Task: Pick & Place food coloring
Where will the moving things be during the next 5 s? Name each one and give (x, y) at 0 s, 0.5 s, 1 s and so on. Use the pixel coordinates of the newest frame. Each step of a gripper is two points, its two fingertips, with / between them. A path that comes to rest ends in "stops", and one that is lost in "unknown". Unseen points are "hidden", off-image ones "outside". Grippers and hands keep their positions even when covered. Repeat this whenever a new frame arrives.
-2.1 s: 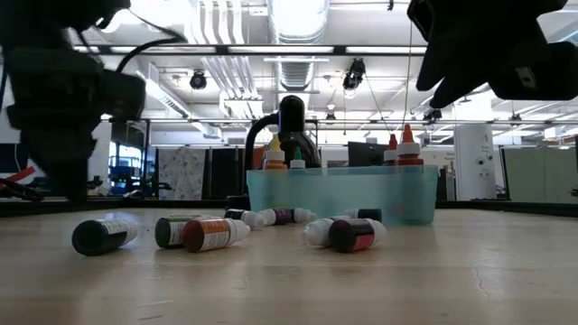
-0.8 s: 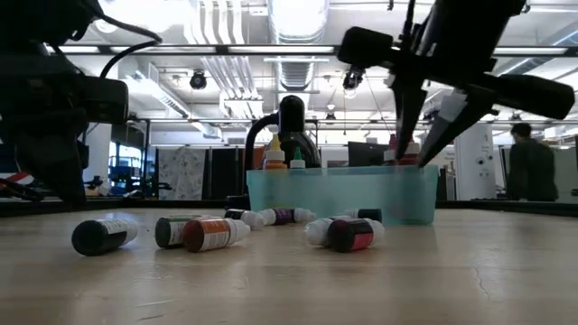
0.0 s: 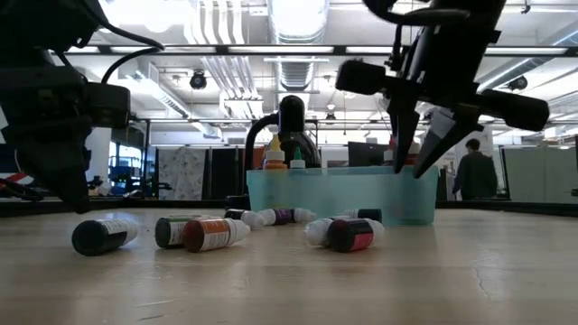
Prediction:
robot's right gripper: (398, 173)/(412, 176) (391, 175)/(404, 177) (389, 173)/(401, 175) (374, 155)/(385, 157) (409, 145)/(416, 148) (362, 178)/(399, 188) (339, 179)/(380, 189) (325, 195)/(365, 207) (329, 199)/(366, 209) (351, 214)/(378, 221) (360, 218)/(373, 221)

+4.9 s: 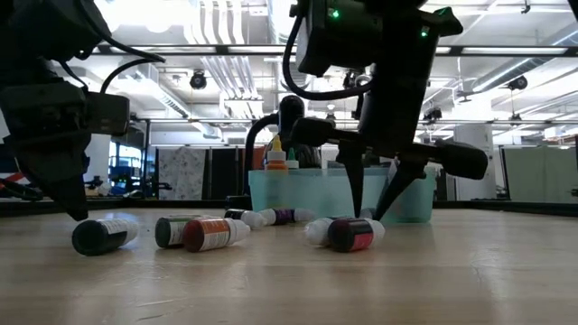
dark food coloring bottle with white cap: (367, 217) (372, 217) (379, 193) (386, 156) hidden hidden hidden hidden hidden hidden hidden
robot's left gripper: (82, 216)/(82, 210) (82, 216)/(82, 210) (82, 216)/(82, 210) (88, 214)/(87, 208) (89, 213)/(89, 207) (92, 211)/(92, 205) stops
robot's right gripper: (360, 217)/(373, 220) (367, 224)/(378, 225) (369, 212)/(375, 213) (454, 98)/(462, 101) outside outside outside outside outside outside (502, 236)/(505, 250)

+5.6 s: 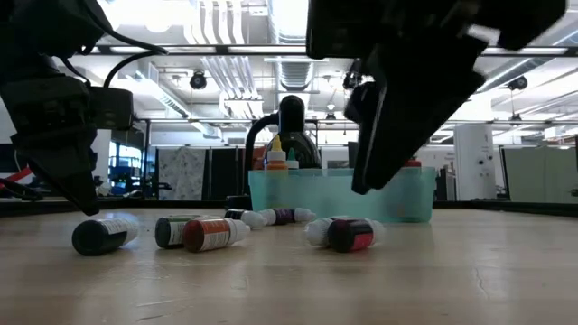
blue food coloring bottle: (329, 230) (329, 230) (313, 231) stops
robot's left gripper: (93, 211)/(93, 205) (93, 211)/(93, 204) (96, 210)/(96, 204) (97, 210)/(98, 203) (96, 210)/(98, 203) (100, 208)/(101, 201) stops
robot's right gripper: (369, 188)/(357, 192) (399, 212)/(370, 209) (391, 253)/(358, 244) (389, 254)/(361, 247) (393, 241)/(385, 240) outside outside outside outside outside outside

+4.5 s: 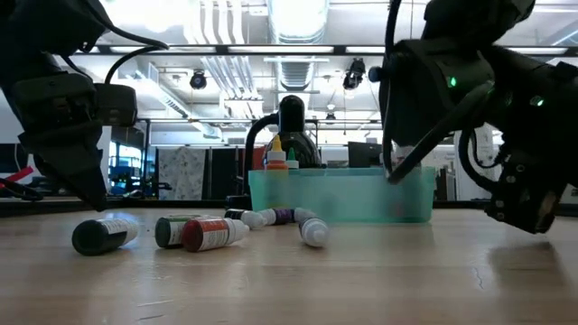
robot's left gripper: (103, 207)/(104, 200) (103, 207)/(103, 201) (104, 206)/(104, 200) (105, 205)/(106, 198) (104, 205)/(106, 198) (85, 210)/(90, 199) (85, 210)/(98, 197) stops
robot's right gripper: outside outside (429, 135)/(425, 146) (382, 165)/(343, 152) (365, 170)/(319, 164) (327, 168)/(281, 153) (383, 180)/(327, 168) (344, 172)/(291, 154) (334, 215)/(285, 200) (337, 243)/(294, 232) (340, 242)/(322, 239)

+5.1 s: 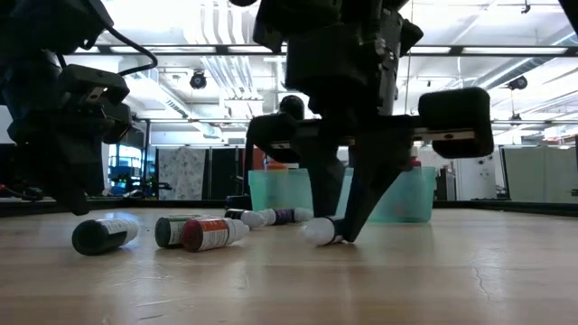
blue food coloring bottle: (326, 230) (347, 229) (364, 229) (369, 229) (367, 227) (378, 227) stops
robot's right gripper: (346, 243)/(329, 241) (376, 245)/(363, 246) (411, 238)/(398, 247) (392, 226)/(366, 237) (364, 225)/(335, 228) (354, 209)/(328, 212) (405, 205)/(378, 204) (399, 216)/(367, 213) (407, 230)/(379, 226) (395, 228)/(375, 225) (404, 237)/(387, 234)

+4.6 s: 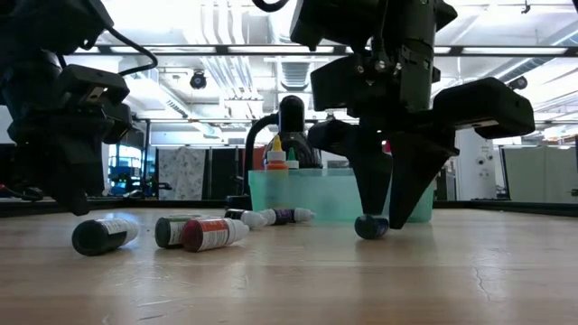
blue food coloring bottle: (374, 227) (381, 226) (400, 225) hidden hidden hidden hidden hidden hidden hidden hidden
robot's right gripper: (395, 229)/(376, 226) (400, 233)/(384, 231) (455, 214)/(450, 215) outside outside outside outside outside outside outside outside

